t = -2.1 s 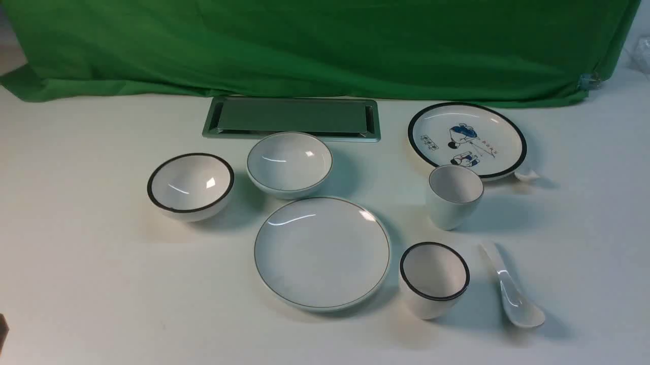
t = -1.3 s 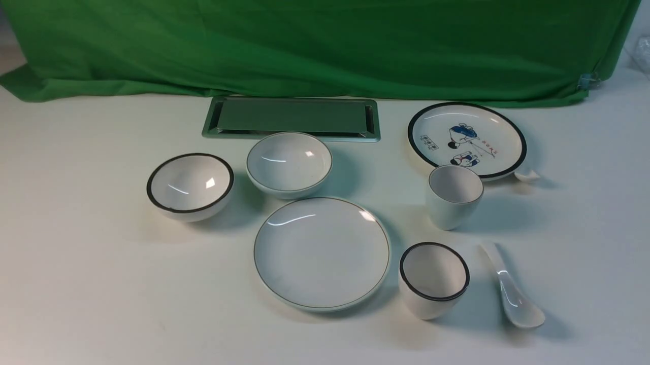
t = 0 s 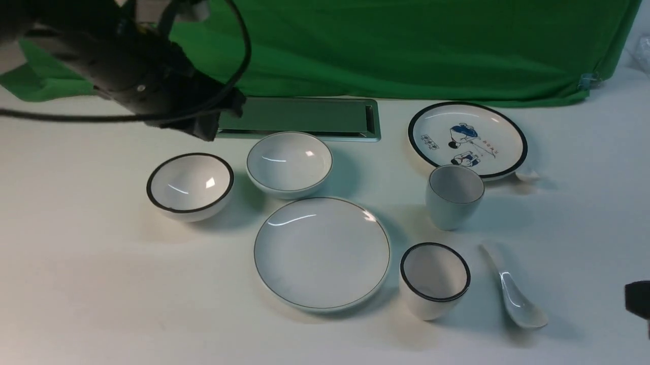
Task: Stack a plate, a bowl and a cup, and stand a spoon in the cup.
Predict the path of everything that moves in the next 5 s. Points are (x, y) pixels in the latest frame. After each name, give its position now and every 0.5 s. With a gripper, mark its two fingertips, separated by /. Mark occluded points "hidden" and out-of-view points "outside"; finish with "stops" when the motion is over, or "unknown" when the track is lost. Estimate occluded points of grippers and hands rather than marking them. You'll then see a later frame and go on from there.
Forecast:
white thin-rimmed bowl: (289, 165) (289, 165) (290, 164) (296, 143) (336, 176) (331, 239) (329, 242) stops
white thin-rimmed cup: (454, 197) (454, 197) (454, 197) (454, 197) (454, 197) (454, 197) (454, 197) (429, 204) (387, 217) (345, 230) (331, 234)
robot's left gripper: (214, 131)/(214, 131) (240, 116)/(264, 123) (256, 156)/(282, 162) (268, 121)/(271, 122) (308, 160)/(311, 161) (304, 218)/(307, 218) (290, 228)/(310, 231) (270, 162)/(277, 164) (162, 164)/(163, 164) (158, 231)/(158, 231) (161, 223)/(161, 223)
robot's right gripper: (639, 291)/(642, 290) (592, 288)/(596, 288) (590, 289)/(595, 289) (589, 290)/(596, 289) (578, 217)/(587, 216) (517, 169)/(542, 167) (466, 173)/(498, 170) (472, 181)/(478, 180) (394, 147)/(400, 145) (346, 217)/(354, 213) (411, 126)/(438, 107)

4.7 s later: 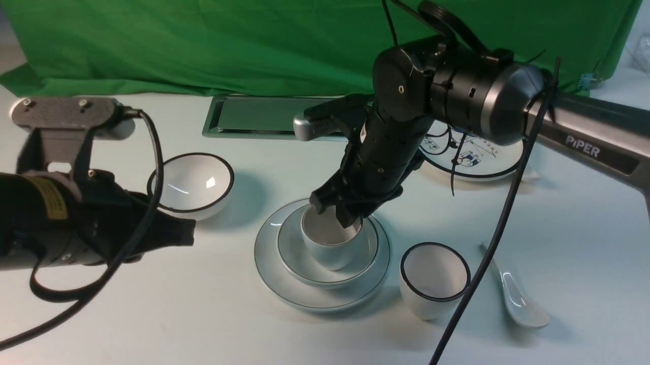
white ceramic spoon: (515, 290) (514, 290) (516, 290) (524, 264) (354, 107) (327, 154) (322, 191) (327, 202) stops
robot's left gripper: (160, 226)/(160, 226) (160, 222)/(160, 222) (162, 217)/(162, 217) (163, 214)/(163, 214) (164, 202)/(164, 202) (161, 198)/(161, 198) (158, 195)/(158, 195) (159, 191)/(159, 191) (120, 163)/(120, 163) outside outside
robot's right gripper: (340, 217)/(358, 209) (476, 114)/(508, 102) (488, 262)/(521, 256) (490, 238)/(501, 236) (339, 73)/(353, 69) (301, 118)/(314, 112) (315, 170)/(331, 161) (428, 140)/(435, 135) outside outside outside

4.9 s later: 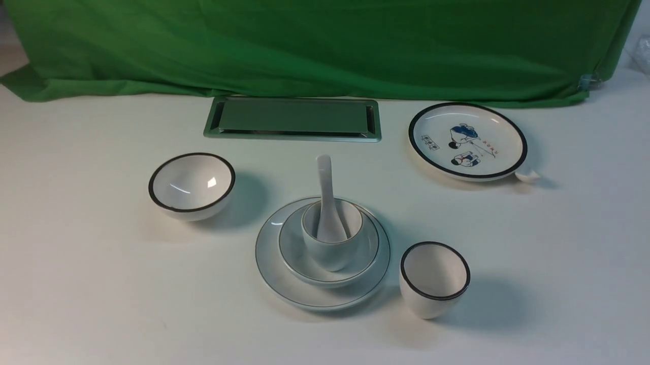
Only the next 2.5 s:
robot's left gripper: outside outside (1, 320)/(2, 320) stops

